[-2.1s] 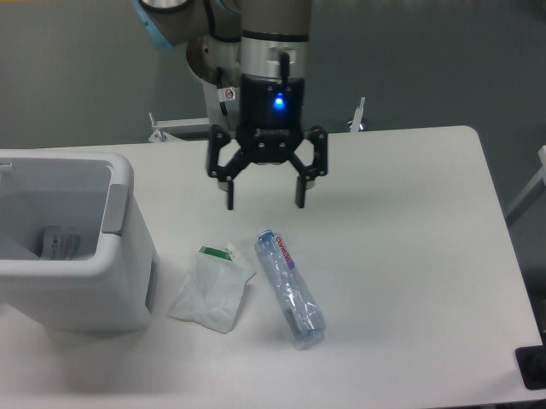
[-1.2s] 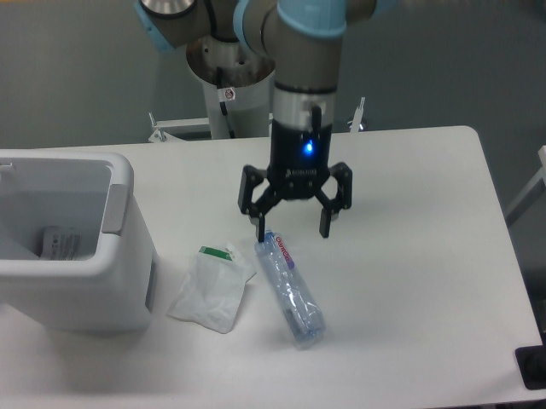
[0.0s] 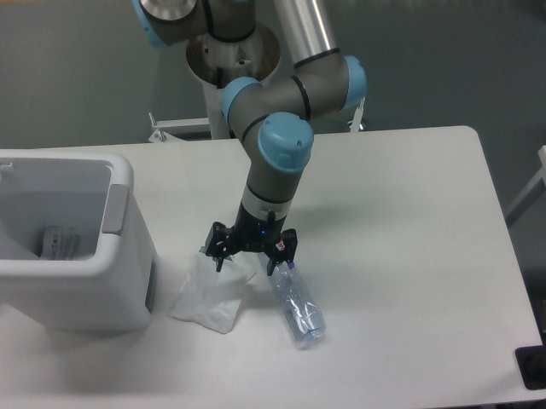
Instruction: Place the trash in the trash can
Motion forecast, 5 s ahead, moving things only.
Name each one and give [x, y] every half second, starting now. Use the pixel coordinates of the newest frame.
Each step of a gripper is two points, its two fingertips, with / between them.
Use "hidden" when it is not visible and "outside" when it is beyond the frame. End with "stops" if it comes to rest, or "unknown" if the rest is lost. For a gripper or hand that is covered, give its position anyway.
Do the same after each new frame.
white plastic bag with green label: [212, 288] [212, 288] [212, 288] [200, 292] [200, 296] [241, 321] [272, 302] [204, 223] [82, 186] [57, 203] [60, 235]
gripper: [268, 271]/[220, 268] [259, 275]/[213, 271] [252, 276]/[207, 272] [234, 279]/[220, 278] [227, 278]/[227, 278] [238, 284]/[238, 284] [281, 248]/[281, 248] [175, 139]/[175, 139] [66, 114]/[66, 114] [46, 150]/[46, 150] [79, 183]/[26, 157]

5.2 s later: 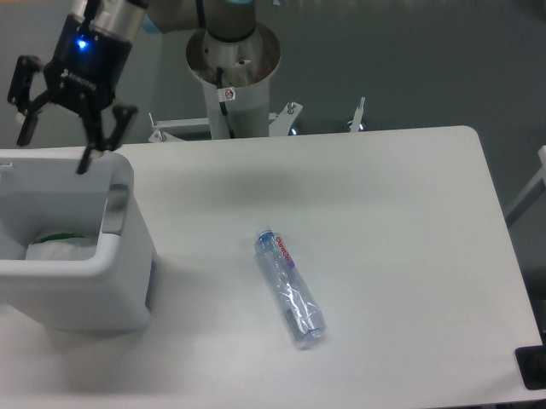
gripper: [78, 168]/[20, 139] [290, 192]/[226, 186] [387, 262]/[338, 272] [367, 288]/[322, 300] [343, 307]/[299, 318] [335, 320]/[290, 330] [333, 320]/[289, 331] [331, 325]/[287, 335] [330, 327]/[288, 337] [326, 328]/[290, 337] [323, 329]/[291, 337]

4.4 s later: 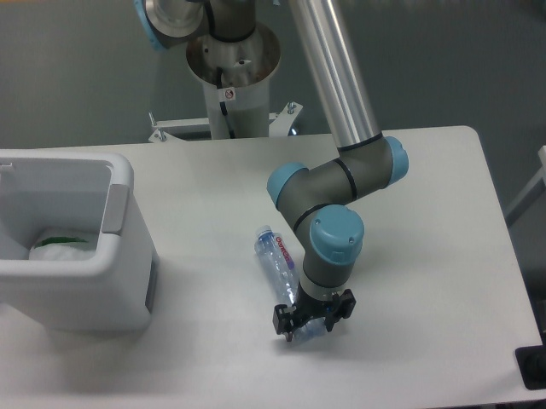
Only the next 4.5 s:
clear plastic bottle: [290, 285] [289, 285] [288, 285] [288, 285] [315, 288] [280, 263] [246, 238] [180, 233] [107, 233] [33, 233]
gripper: [327, 328]/[290, 337] [324, 328]/[291, 337] [320, 330]/[290, 337] [321, 330]/[291, 337] [356, 333]/[322, 342] [393, 325]/[352, 340] [309, 273]/[254, 283] [186, 230]/[120, 231] [78, 252]/[14, 246] [35, 272]/outside

